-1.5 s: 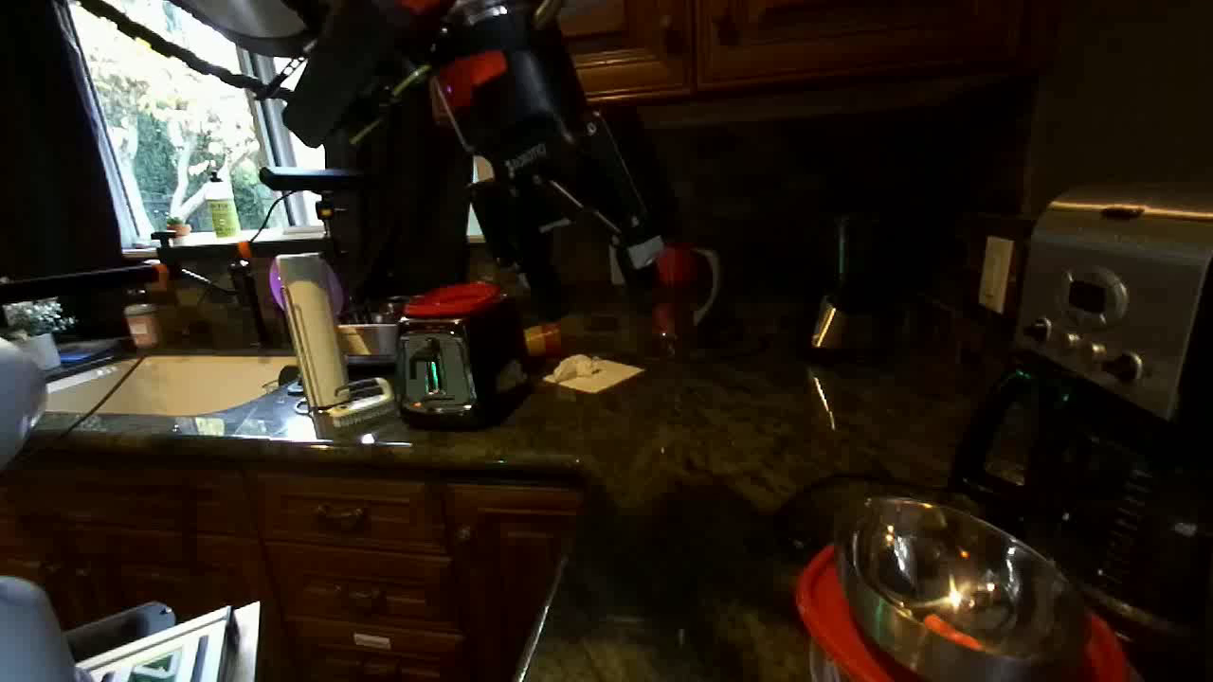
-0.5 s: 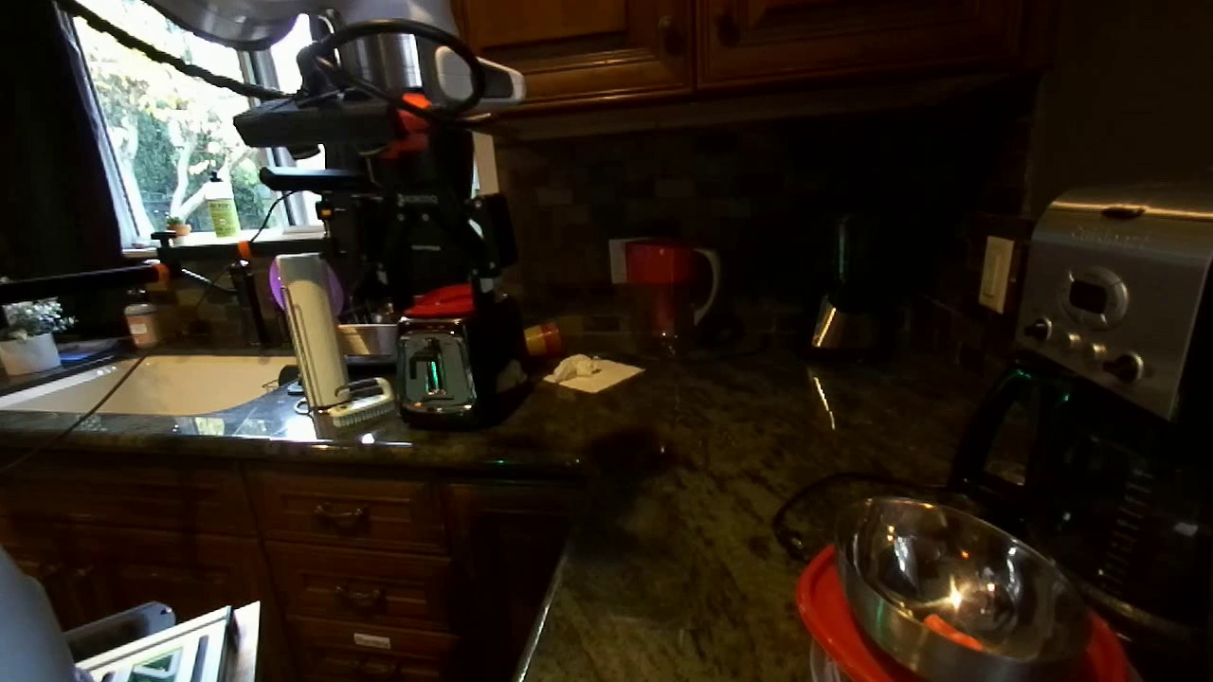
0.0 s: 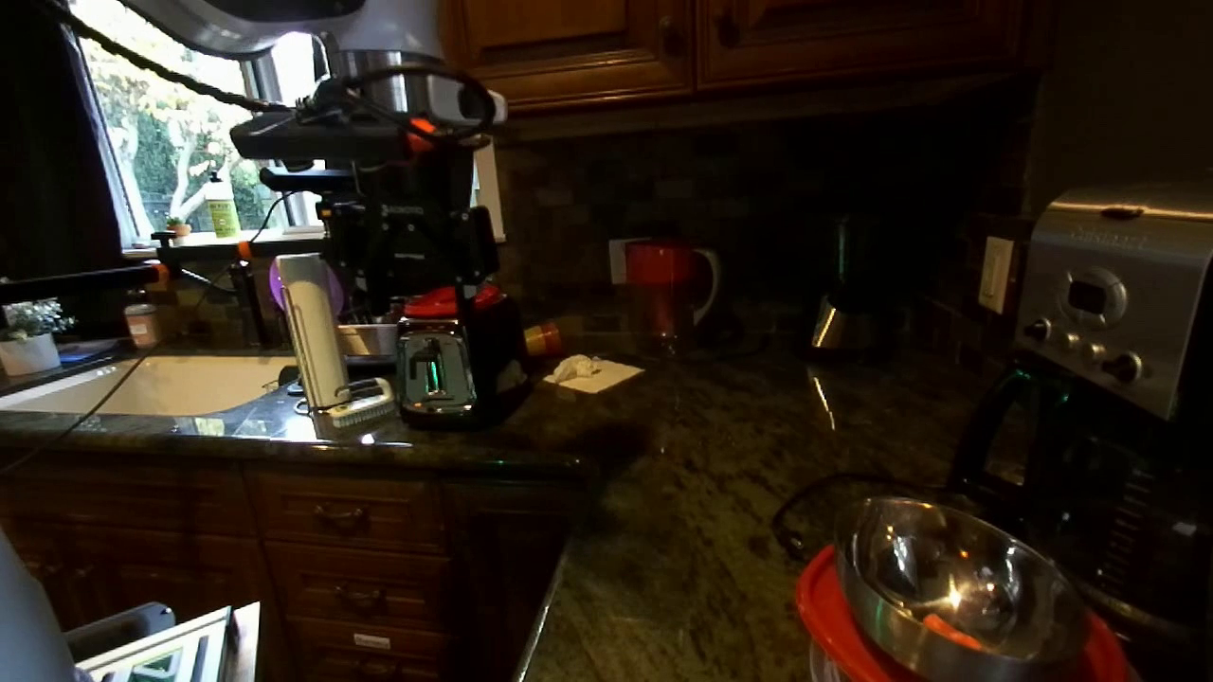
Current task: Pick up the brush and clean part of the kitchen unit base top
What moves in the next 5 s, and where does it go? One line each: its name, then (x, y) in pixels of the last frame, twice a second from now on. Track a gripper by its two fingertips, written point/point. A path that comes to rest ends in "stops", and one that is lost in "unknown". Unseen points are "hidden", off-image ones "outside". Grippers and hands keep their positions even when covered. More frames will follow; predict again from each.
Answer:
gripper: (469, 321)/(389, 315) (398, 361)/(319, 352) (399, 362)/(322, 350) (357, 377)/(298, 353) (316, 397)/(253, 373) (320, 399)/(273, 377) (317, 402)/(289, 387) (339, 389)/(312, 373) (361, 379)/(337, 354) (359, 393)/(335, 367) (371, 393)/(345, 370)

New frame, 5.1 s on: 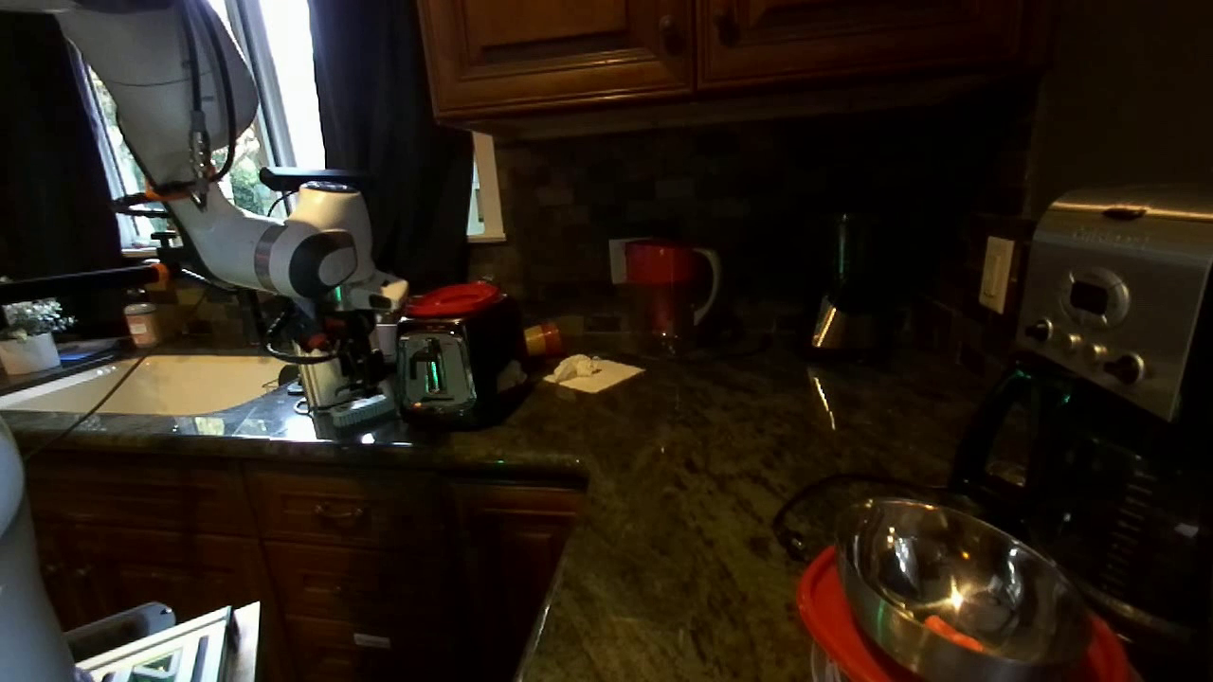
white and teal scrub brush: (360, 402) (352, 398) (343, 395) (336, 392) (339, 394) (378, 390) (430, 371) (453, 346) (492, 299) (490, 282) (529, 291)
gripper: (373, 393)/(350, 373) (379, 394)/(369, 385) (373, 391)/(367, 386) (351, 378)/(345, 372) (356, 383)/(353, 377) (393, 380)/(393, 373) (438, 360)/(440, 354) (467, 337)/(469, 330) (508, 284)/(506, 278) (505, 268)/(502, 261) (572, 283)/(566, 276)

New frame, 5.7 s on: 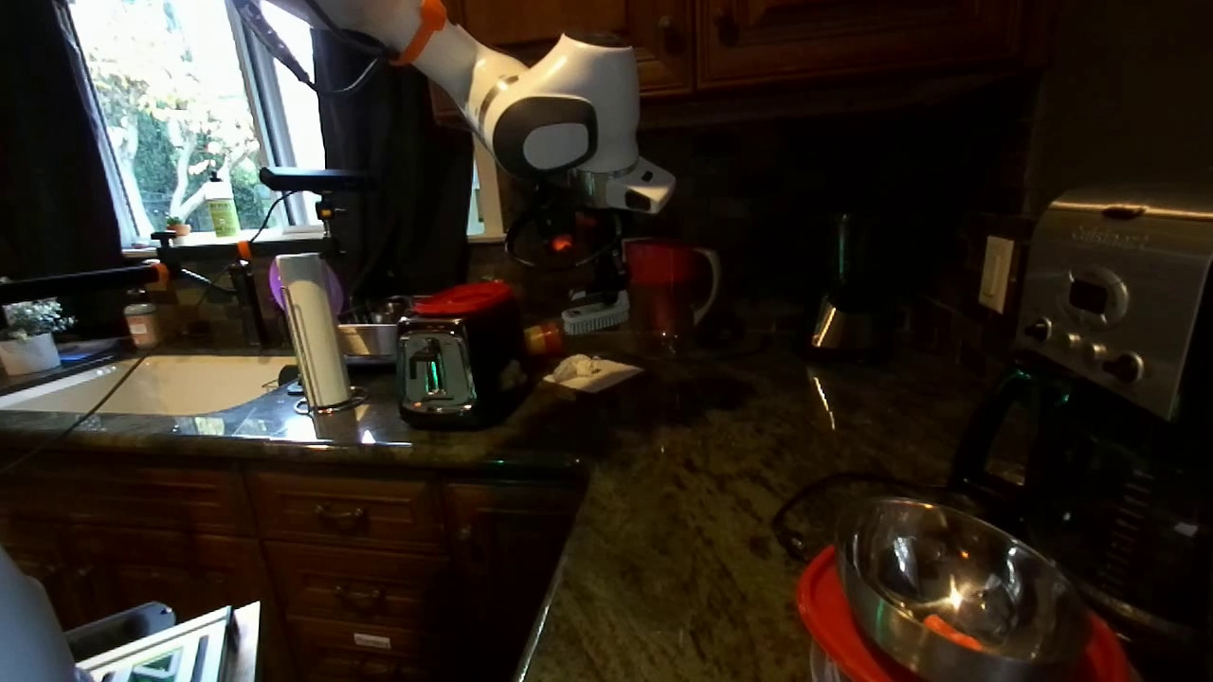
white and teal scrub brush: (595, 313) (599, 351) (610, 371) (607, 385) (646, 395) (670, 395) (635, 355) (632, 351) (649, 371) (666, 390) (709, 404)
gripper: (611, 303)/(606, 294) (615, 348)/(610, 339) (624, 359)/(618, 350) (603, 382)/(596, 374) (650, 384)/(642, 376) (699, 397)/(692, 388) (672, 349)/(665, 340) (630, 350)/(622, 343) (636, 369)/(628, 362) (671, 382)/(663, 373) (725, 391)/(717, 382)

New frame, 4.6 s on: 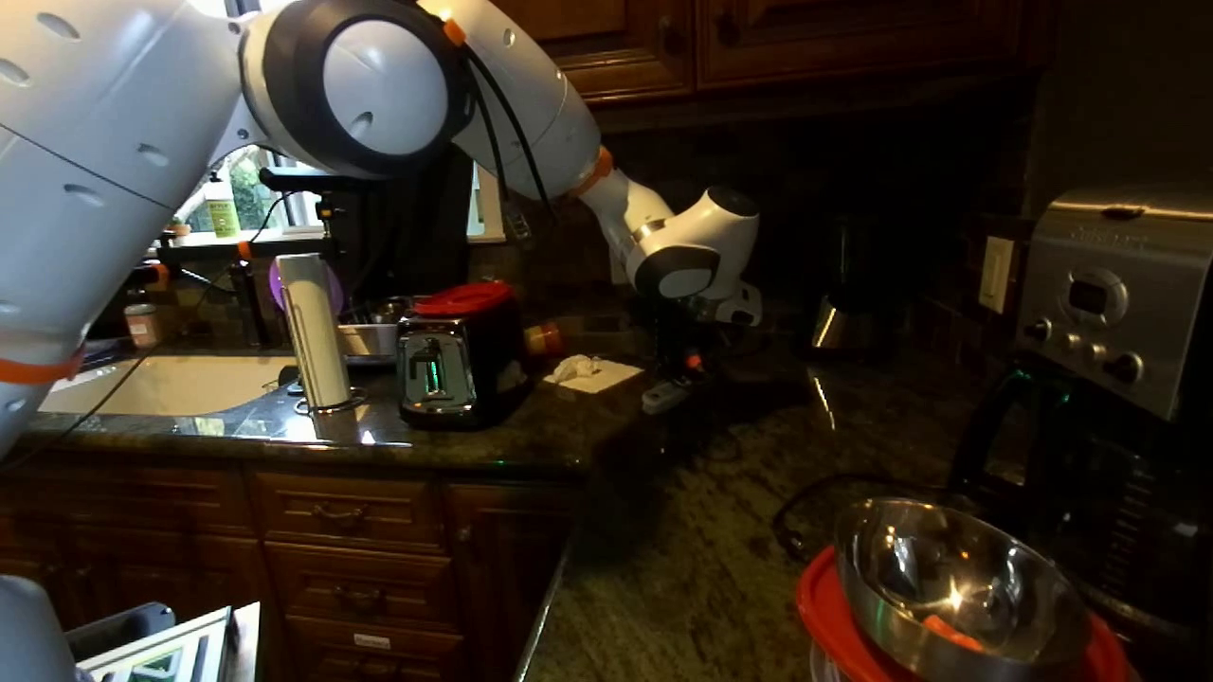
white and teal scrub brush: (669, 394) (699, 392) (650, 352) (606, 367) (592, 386) (627, 406) (663, 413) (660, 392) (637, 365) (653, 385) (680, 392)
gripper: (681, 383)/(673, 375) (730, 390)/(723, 380) (651, 324)/(645, 314) (587, 361)/(581, 351) (605, 375)/(598, 366) (634, 394)/(624, 386) (689, 401)/(678, 394) (670, 382)/(660, 374) (649, 338)/(640, 330) (667, 377)/(660, 370) (694, 383)/(690, 375)

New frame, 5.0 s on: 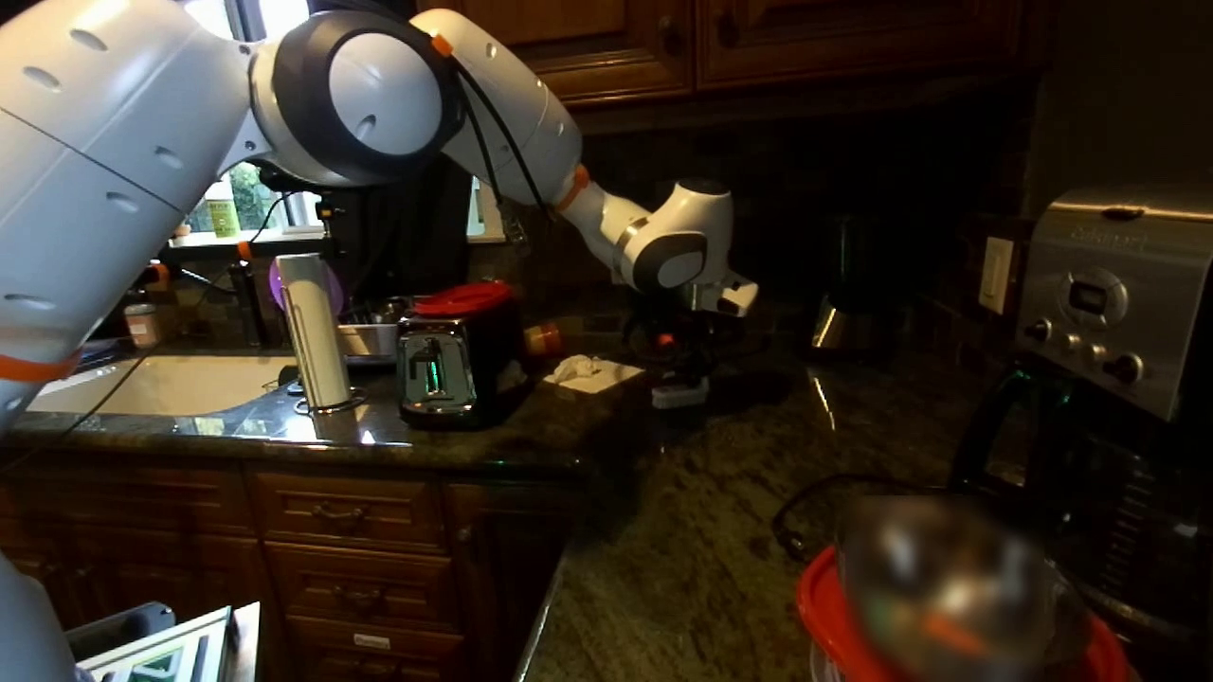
white and teal scrub brush: (680, 392) (728, 406) (671, 367) (624, 362) (647, 381) (677, 392) (726, 405) (697, 361) (623, 353) (599, 390) (618, 399)
gripper: (694, 383)/(690, 375) (747, 400)/(744, 391) (697, 360)/(693, 350) (629, 354)/(623, 346) (658, 364)/(652, 355) (692, 380)/(686, 372) (741, 395)/(734, 386) (710, 353)/(704, 344) (631, 342)/(625, 333) (600, 382)/(594, 372) (644, 403)/(637, 394)

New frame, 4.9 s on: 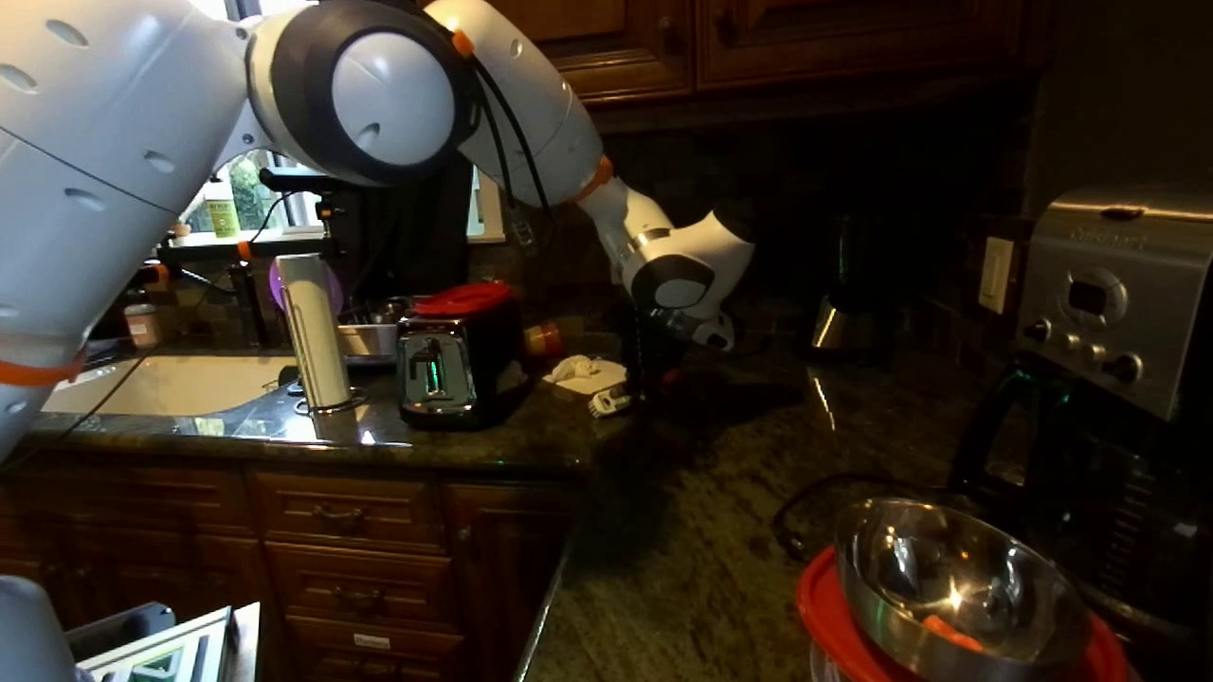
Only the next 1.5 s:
white and teal scrub brush: (616, 400) (633, 397) (650, 395) (665, 392)
gripper: (634, 402)/(627, 393) (691, 397)/(682, 389) (690, 377)/(680, 371) (681, 375)/(662, 367)

